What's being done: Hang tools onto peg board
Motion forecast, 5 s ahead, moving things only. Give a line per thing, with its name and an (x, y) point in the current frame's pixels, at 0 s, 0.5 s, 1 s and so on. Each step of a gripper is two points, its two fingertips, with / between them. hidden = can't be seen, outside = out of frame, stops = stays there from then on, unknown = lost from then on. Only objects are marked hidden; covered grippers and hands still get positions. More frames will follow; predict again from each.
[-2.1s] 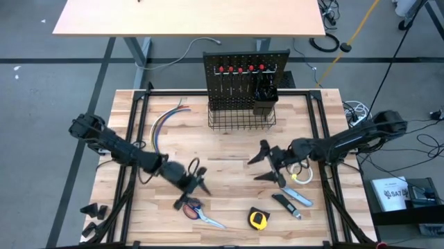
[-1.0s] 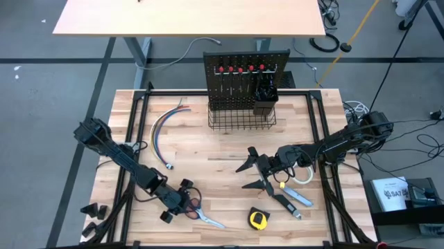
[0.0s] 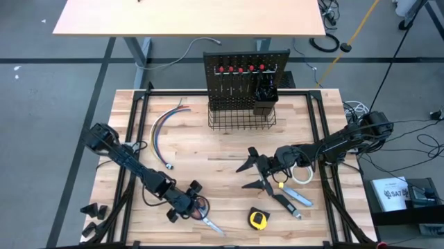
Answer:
red and blue scissors: (202, 216) (204, 216) (204, 211) (202, 202) (201, 196) (200, 191) (201, 186) (205, 183) (206, 185) (206, 189) (204, 193)
robot's left gripper: (200, 204)/(194, 211) (198, 202)/(193, 208) (194, 202)/(191, 206) (192, 190)/(190, 195) (198, 177)/(196, 182) (199, 187)/(196, 192) (201, 192)/(198, 197) (205, 185)/(203, 190) (205, 187)/(203, 191) (209, 187)/(202, 198) (209, 192)/(200, 202)
robot's right gripper: (241, 187)/(236, 172) (241, 187)/(236, 172) (241, 187)/(236, 172) (244, 192)/(237, 177) (228, 189)/(224, 172) (214, 201)/(207, 182) (207, 197)/(201, 178) (208, 197)/(201, 180) (205, 188)/(204, 186) (205, 188)/(205, 188) (208, 192)/(208, 192)

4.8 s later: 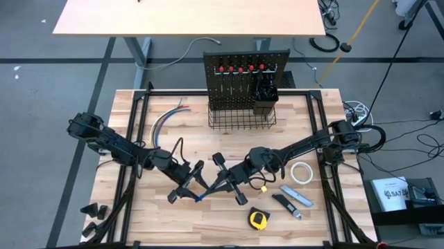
red and blue scissors: (206, 192) (202, 194) (201, 195) (201, 190) (202, 180) (203, 169) (203, 157) (207, 151) (195, 146) (192, 147) (190, 147)
robot's left gripper: (209, 192)/(201, 202) (207, 195)/(198, 205) (205, 200)/(197, 208) (205, 200)/(201, 205) (207, 190)/(204, 195) (198, 144)/(201, 150) (198, 143)/(199, 146) (198, 140)/(200, 146) (198, 142)/(198, 142) (189, 146)/(189, 146) (187, 143)/(188, 145)
robot's right gripper: (207, 190)/(207, 190) (200, 192)/(200, 192) (197, 189)/(197, 189) (198, 189)/(195, 185) (222, 174)/(217, 160) (240, 160)/(239, 147) (240, 157)/(240, 145) (240, 157)/(240, 145) (240, 157)/(240, 145) (237, 159)/(238, 147) (233, 157)/(234, 146)

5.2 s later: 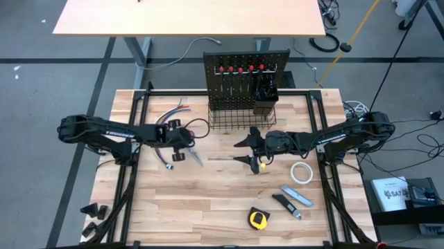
red and blue scissors: (189, 147) (188, 149) (195, 165) (201, 170) (203, 169) (205, 173) (206, 176) (207, 176) (208, 176) (211, 177) (212, 177)
robot's left gripper: (186, 139)/(186, 141) (181, 141)/(181, 141) (189, 159)/(189, 159) (196, 163)/(196, 163) (187, 159)/(187, 159) (192, 165)/(192, 165) (194, 167)/(194, 167) (195, 167)/(195, 167) (194, 163)/(194, 163) (192, 168)/(192, 168) (194, 171)/(194, 171)
robot's right gripper: (233, 157)/(234, 146) (233, 157)/(234, 146) (233, 157)/(234, 146) (224, 167)/(225, 157) (200, 171)/(205, 160) (199, 162)/(205, 153) (200, 168)/(205, 159) (200, 170)/(205, 161) (204, 172)/(207, 161) (203, 173)/(206, 162) (202, 176)/(205, 165)

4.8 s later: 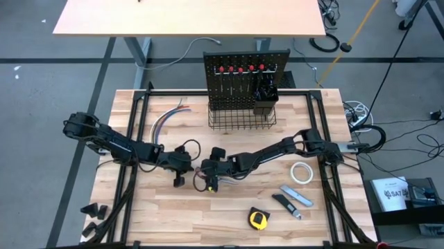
red and blue scissors: (213, 177) (212, 178) (215, 176) (218, 172) (220, 171) (220, 170) (219, 170) (219, 168) (221, 167) (222, 165) (223, 163)
robot's left gripper: (193, 170)/(193, 170) (194, 171)/(194, 171) (195, 170)/(195, 170) (200, 155)/(200, 155) (194, 159)/(194, 159) (195, 157)/(195, 161) stops
robot's right gripper: (202, 174)/(204, 163) (204, 176)/(207, 166) (209, 172)/(210, 168) (208, 165)/(209, 164) (211, 170)/(212, 167) (210, 175)/(212, 165) (206, 176)/(207, 165) (208, 175)/(209, 167) (207, 173)/(207, 167) (208, 171)/(208, 163) (212, 170)/(212, 164)

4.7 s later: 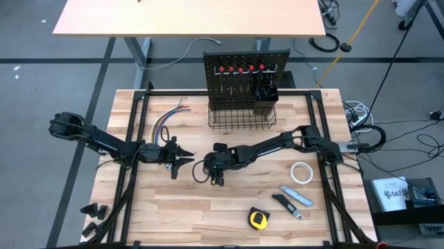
red and blue scissors: (222, 165) (223, 161) (224, 158) (225, 153) (225, 143) (227, 143) (228, 143) (228, 143) (227, 147) (227, 157) (228, 166)
robot's left gripper: (194, 156)/(195, 160) (194, 156)/(195, 161) (196, 156)/(196, 161) (196, 153)/(196, 156) (200, 148)/(201, 151) (199, 149)/(200, 153) (207, 151)/(208, 154) stops
robot's right gripper: (209, 170)/(210, 162) (212, 168)/(213, 164) (209, 163)/(209, 159) (207, 154)/(208, 150) (214, 144)/(214, 142) (235, 146)/(235, 145) (223, 146)/(223, 146) (221, 139)/(221, 139) (222, 140)/(222, 140) (220, 158)/(220, 158) (218, 165)/(219, 159)

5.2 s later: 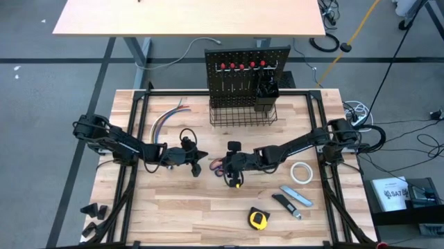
red and blue scissors: (228, 166) (228, 165) (230, 165) (231, 164) (232, 163) (232, 163) (232, 164) (233, 168) (233, 176) stops
robot's left gripper: (208, 154)/(208, 154) (208, 154)/(208, 154) (208, 154)/(208, 154) (208, 154)/(208, 154) (208, 154)/(208, 154) (208, 154)/(208, 154) (208, 154)/(208, 154) (208, 153)/(208, 153) (204, 144)/(204, 144) (208, 155)/(208, 156) (209, 155)/(209, 156)
robot's right gripper: (219, 169)/(219, 161) (220, 172)/(219, 163) (223, 171)/(223, 163) (226, 171)/(226, 165) (221, 171)/(222, 163) (224, 173)/(224, 166) (225, 171)/(225, 167) (222, 171)/(222, 167) (226, 167)/(226, 167) (223, 180)/(223, 174) (222, 186)/(221, 178)

